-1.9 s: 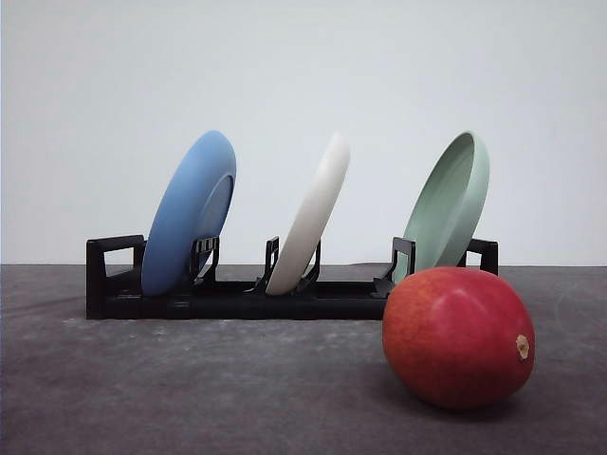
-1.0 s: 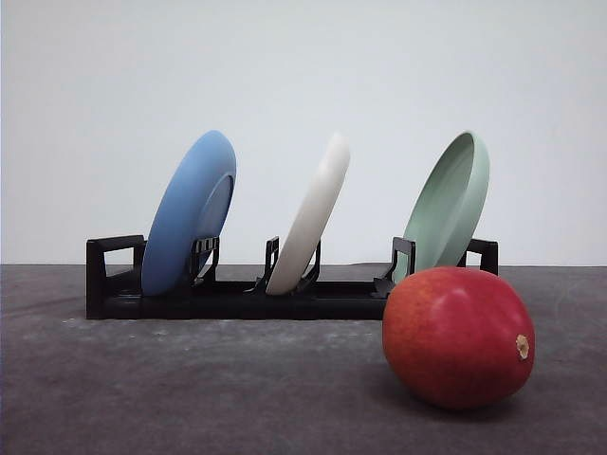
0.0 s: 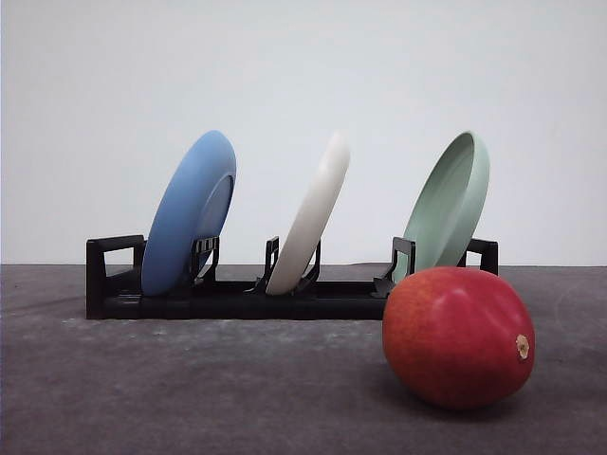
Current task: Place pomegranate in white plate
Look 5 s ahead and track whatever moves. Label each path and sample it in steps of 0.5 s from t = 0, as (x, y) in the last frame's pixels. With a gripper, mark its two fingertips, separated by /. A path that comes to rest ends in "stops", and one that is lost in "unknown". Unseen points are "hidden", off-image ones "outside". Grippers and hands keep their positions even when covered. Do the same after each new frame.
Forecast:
white plate: (309, 214) (309, 214) (309, 214) (309, 214) (309, 214) (309, 213) (312, 176) (317, 111) (300, 81) (190, 120) (205, 246)
robot's left gripper: outside (27, 50)/(50, 24) (215, 74)/(243, 61) (320, 143)/(358, 142) (343, 185)/(372, 185) (354, 195)/(354, 195) (355, 139)/(355, 139) (357, 50)/(357, 50) outside (226, 45)/(226, 45) (220, 252)/(220, 252)

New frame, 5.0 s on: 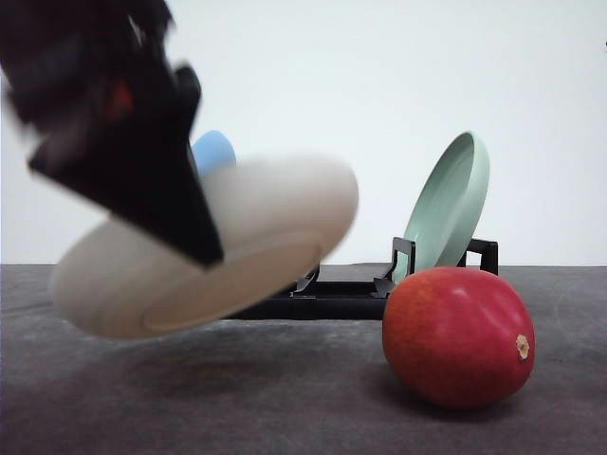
white plate: (205, 246) (205, 319) (204, 340) (203, 353) stops
red pomegranate: (458, 337) (458, 337) (458, 337) (458, 337) (458, 337) (458, 337) (458, 337) (458, 337) (454, 330) (423, 272) (312, 258)
robot's left gripper: (220, 252)/(220, 252) (203, 353)/(196, 377) (214, 303)/(219, 339) (122, 178)/(157, 169) outside/(15, 130) outside/(5, 125) stops
robot's right gripper: outside outside outside outside (600, 20)/outside (533, 139)/(580, 170) (404, 202)/(485, 222) (374, 308)/(458, 317) (395, 357)/(472, 360) (374, 291)/(445, 303) (235, 277)/(302, 286)

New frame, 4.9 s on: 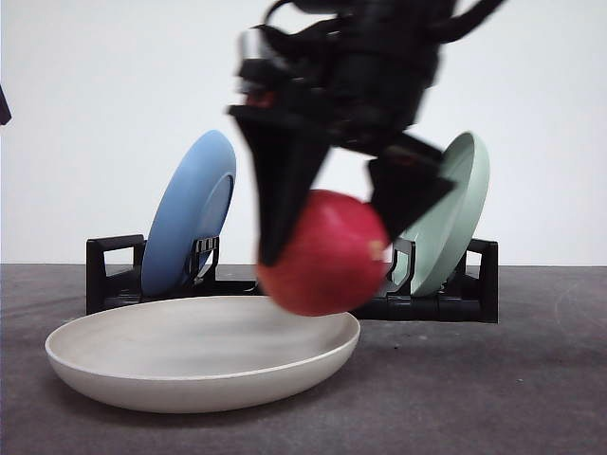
red pomegranate: (322, 252) (269, 279) (225, 302) (223, 309) stops
robot's left gripper: outside/(5, 125) outside/(5, 125) outside/(10, 121) outside/(10, 121) outside/(10, 121) outside/(10, 121) outside outside outside outside outside
robot's right gripper: (286, 271)/(353, 281) (182, 304)/(249, 308) (163, 322)/(237, 323) (136, 243)/(224, 251) (272, 157)/(334, 185) (490, 203)/(553, 231) (548, 213)/(551, 214) (544, 205)/(546, 206) (543, 203)/(544, 204) (543, 203)/(544, 204) (538, 195)/(540, 196)

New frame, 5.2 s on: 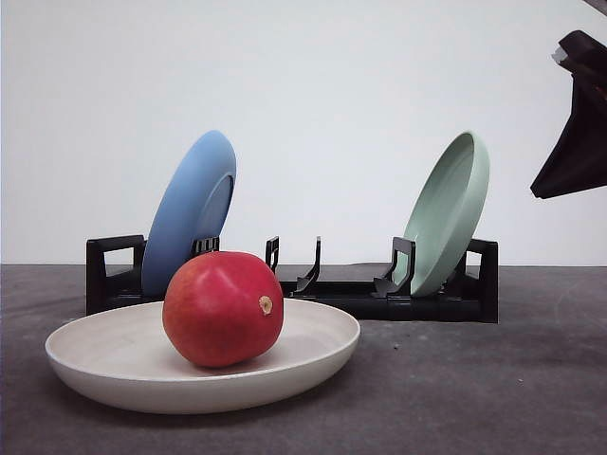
robot's right gripper: (532, 184)/(533, 184) (550, 161)/(551, 161) outside outside stops

